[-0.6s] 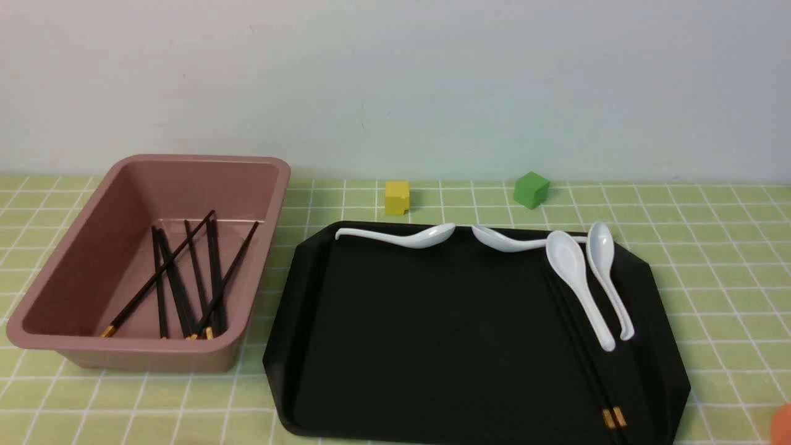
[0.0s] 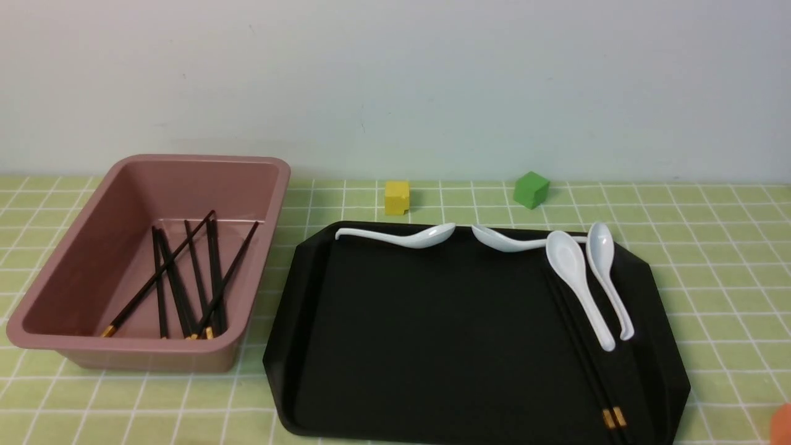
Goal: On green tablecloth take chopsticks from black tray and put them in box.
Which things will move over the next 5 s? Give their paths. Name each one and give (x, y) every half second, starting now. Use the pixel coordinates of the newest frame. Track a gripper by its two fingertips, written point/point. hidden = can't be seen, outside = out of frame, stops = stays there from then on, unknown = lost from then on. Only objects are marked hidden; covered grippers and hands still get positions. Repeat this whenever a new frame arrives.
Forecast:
pair of black chopsticks with gold bands: (586, 355) (586, 355) (586, 355) (586, 355) (586, 355) (586, 355) (586, 355) (586, 355) (490, 278) (394, 200) (262, 201)
robot's right gripper: outside outside outside outside outside outside (631, 412)/(636, 411) (583, 375)/(618, 369) (595, 400)/(613, 396) (518, 315)/(531, 315) (218, 200)/(232, 200)

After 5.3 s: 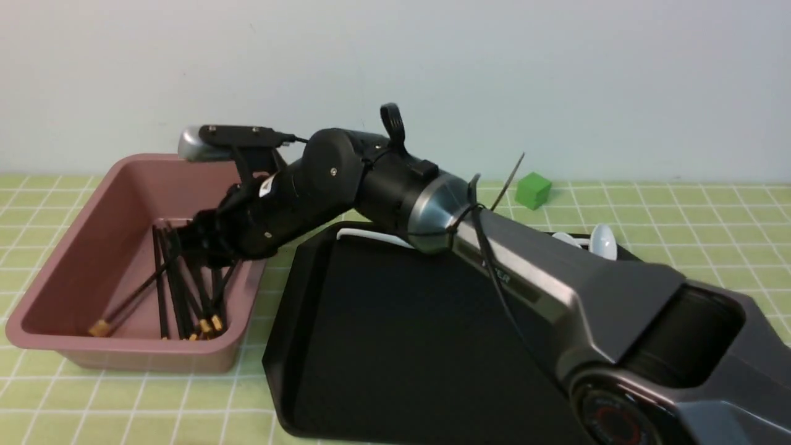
robot's right gripper: (189, 257)/(215, 253) (334, 93)/(334, 93) outside outside outside outside outside outside stops

